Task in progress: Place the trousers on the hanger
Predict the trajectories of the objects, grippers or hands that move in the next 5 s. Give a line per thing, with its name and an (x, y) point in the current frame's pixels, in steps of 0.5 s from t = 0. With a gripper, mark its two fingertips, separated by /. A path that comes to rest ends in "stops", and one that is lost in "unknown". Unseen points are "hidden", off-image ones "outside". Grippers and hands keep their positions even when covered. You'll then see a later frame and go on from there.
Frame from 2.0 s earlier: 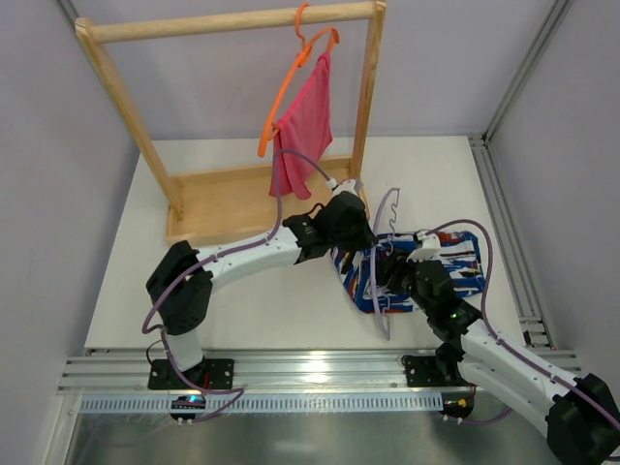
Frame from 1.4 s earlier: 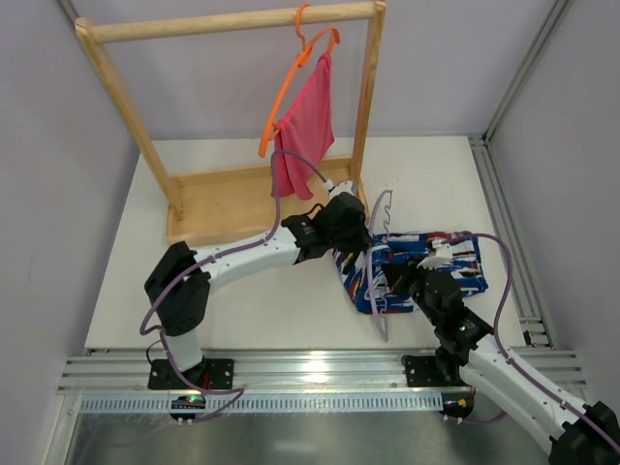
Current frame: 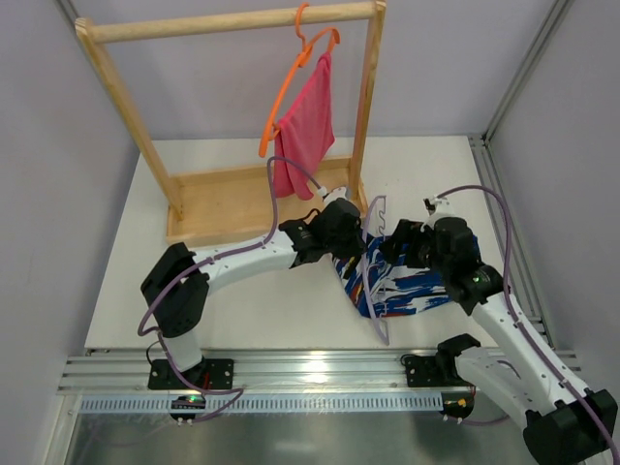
blue patterned trousers: (401, 272) (401, 272) (401, 272) (406, 273) (411, 274) (412, 274) (408, 276) (408, 277) (413, 277) stops
lilac hanger: (372, 269) (371, 269) (371, 269) (371, 271) (371, 274) (371, 275) (371, 275) (369, 276) (363, 279) (364, 282) (364, 286)
robot's left gripper: (365, 249)/(366, 249) (364, 250)/(365, 249) (365, 250)/(365, 249) (364, 249)/(365, 249) (361, 251)/(361, 251) (362, 252)/(362, 252) (363, 253)/(364, 253) (361, 255)/(362, 254) (348, 263)/(348, 262) (348, 271)/(361, 270) (357, 288)/(372, 288)
robot's right gripper: (381, 246)/(405, 248) (366, 255)/(382, 256) (369, 255)/(389, 256) (372, 256)/(381, 257) (398, 278)/(399, 279) (407, 277)/(423, 289) (386, 252)/(409, 263) (390, 262)/(391, 262) (396, 275)/(396, 276) stops

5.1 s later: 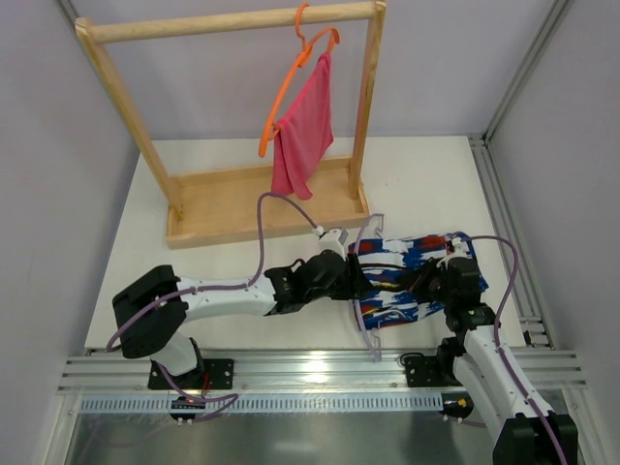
blue patterned trousers: (415, 279) (415, 279) (405, 284) (393, 286) (379, 289) (370, 293) stops
lilac hanger: (364, 287) (364, 287) (352, 289) (335, 286) (318, 290) (308, 295) (309, 298) (310, 301) (311, 303) stops
robot's left gripper: (357, 286)/(371, 286) (366, 275)/(367, 275) (340, 283)/(341, 283) (320, 286)/(321, 285) (308, 294)/(309, 294) (283, 290)/(284, 289) (308, 289)/(315, 289) (311, 293)/(323, 293) (272, 300)/(294, 299) (283, 306)/(305, 305) (295, 304)/(311, 300)
robot's right gripper: (398, 279)/(399, 279) (398, 280)/(398, 280) (377, 283)/(377, 284) (375, 273)/(375, 274) (374, 283)/(375, 283) (327, 277)/(328, 277) (331, 279)/(331, 279) (341, 284)/(342, 284) (354, 297)/(355, 297) (358, 299)/(359, 299) (359, 299)/(359, 299)

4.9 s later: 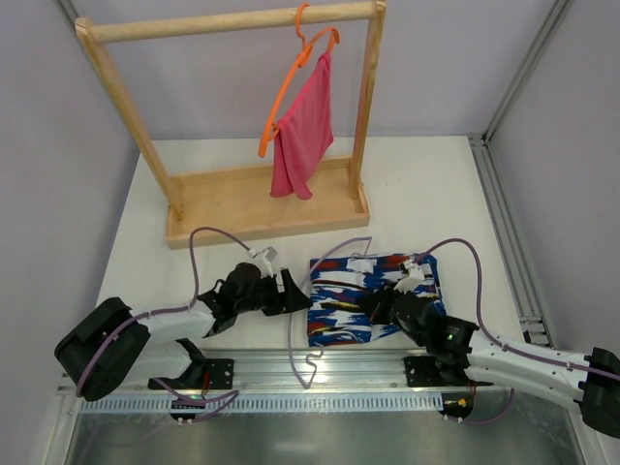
blue patterned trousers: (372, 297) (372, 297) (372, 297) (353, 295) (326, 294) (335, 293) (339, 299) (338, 299) (340, 295) (341, 288) (348, 289)
lilac hanger: (313, 305) (314, 306) (316, 307) (289, 300) (274, 304) (283, 300) (287, 306) (287, 306) (296, 313) (302, 313) (305, 309)
robot's left gripper: (294, 305)/(311, 302) (305, 300)/(312, 296) (311, 295)/(312, 295) (274, 297)/(276, 296) (262, 304)/(263, 303) (271, 305)/(272, 304) (274, 306)/(274, 306) (274, 307)/(275, 307) (283, 315)/(284, 315) (280, 316)/(281, 315) (288, 310)/(289, 310)
robot's right gripper: (359, 299)/(359, 299) (359, 299)/(359, 299) (360, 294)/(361, 294) (319, 274)/(320, 274) (273, 255)/(274, 255) (326, 275)/(326, 275) (349, 300)/(367, 301) (339, 303)/(358, 304) (325, 290)/(326, 290) (349, 262)/(350, 262) (369, 294)/(370, 294)

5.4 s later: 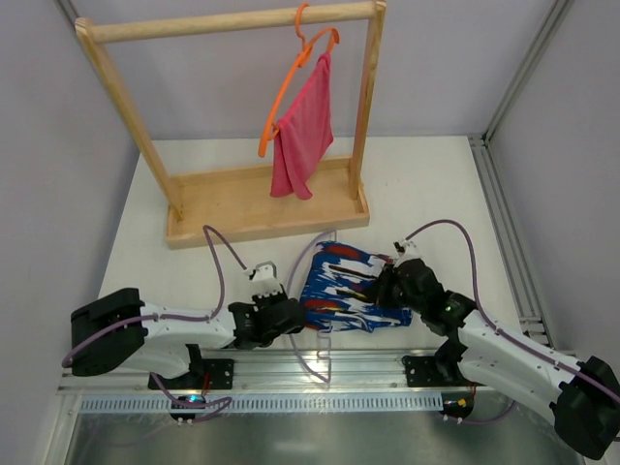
blue patterned trousers: (353, 290) (356, 285) (349, 288) (329, 291) (324, 292) (324, 290) (333, 290) stops
lilac hanger: (308, 306) (304, 302) (299, 301) (281, 304) (277, 305) (279, 305) (283, 303) (284, 302) stops
robot's left gripper: (289, 303)/(290, 303) (289, 300)/(290, 300) (288, 303)/(289, 303) (257, 310)/(258, 310) (258, 309)/(258, 308) (260, 306)/(261, 306) (261, 303)/(262, 303) (266, 302)/(266, 302) stops
robot's right gripper: (364, 292)/(365, 292) (368, 262)/(369, 262) (377, 291)/(378, 291) (334, 295)/(350, 295) (336, 307)/(355, 307) (343, 298)/(344, 298) (370, 299)/(370, 299) (371, 294)/(390, 299) (366, 271)/(386, 276) (352, 267)/(367, 270) (364, 262)/(371, 262)

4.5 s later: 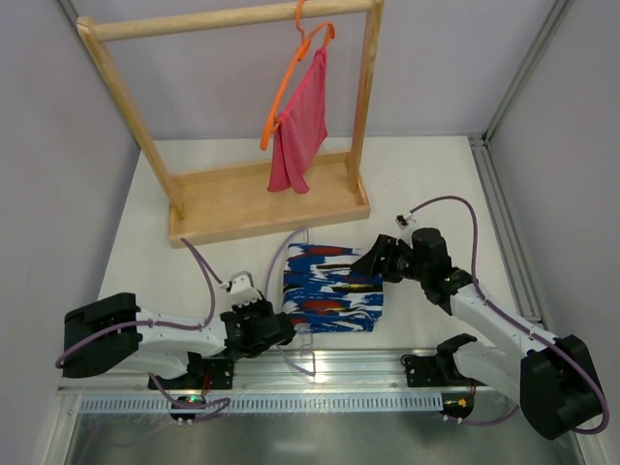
robot's right gripper: (352, 266)/(367, 269) (364, 263)/(372, 263) (372, 279)/(378, 281) (371, 263)/(375, 264) (293, 299)/(296, 299) (304, 319)/(306, 319) (300, 320)/(301, 321) (323, 279)/(337, 282) (359, 308)/(369, 312) (379, 263)/(385, 265) (383, 284)/(390, 286)

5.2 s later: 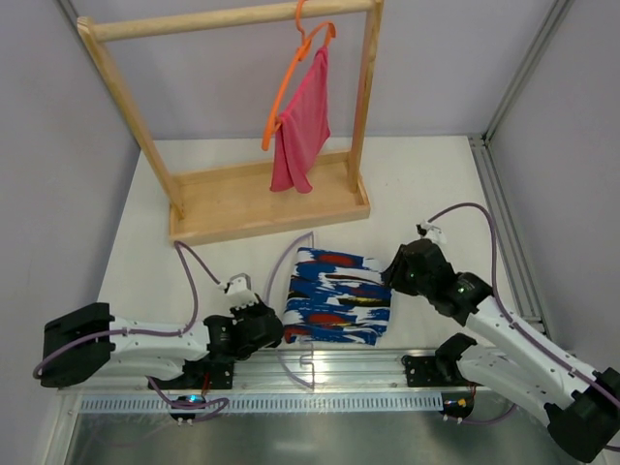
blue patterned trousers: (337, 296) (336, 297) (336, 297) (335, 296) (334, 294) (333, 293) (325, 290) (304, 282) (276, 270) (251, 256) (229, 244)
lilac hanger: (290, 309) (288, 311) (288, 312) (288, 310) (288, 308) (286, 307) (281, 301) (270, 286) (251, 272) (230, 263) (211, 255)
robot's left gripper: (271, 310)/(272, 309) (270, 307)/(272, 306) (274, 304)/(276, 303) (278, 302)/(281, 301) (278, 301)/(288, 298) (280, 300)/(281, 299) (276, 295)/(277, 294) (278, 266)/(280, 266) (254, 256)/(256, 257) (222, 243)/(223, 243) (218, 232)/(220, 232)
robot's right gripper: (383, 276)/(393, 279) (309, 319)/(324, 311) (276, 368)/(289, 355) (279, 362)/(280, 362) (280, 356)/(280, 356) (278, 353)/(279, 352) (323, 311)/(331, 310) (312, 322)/(321, 321) (275, 308)/(284, 306) (248, 302)/(257, 298) (238, 280)/(249, 277)

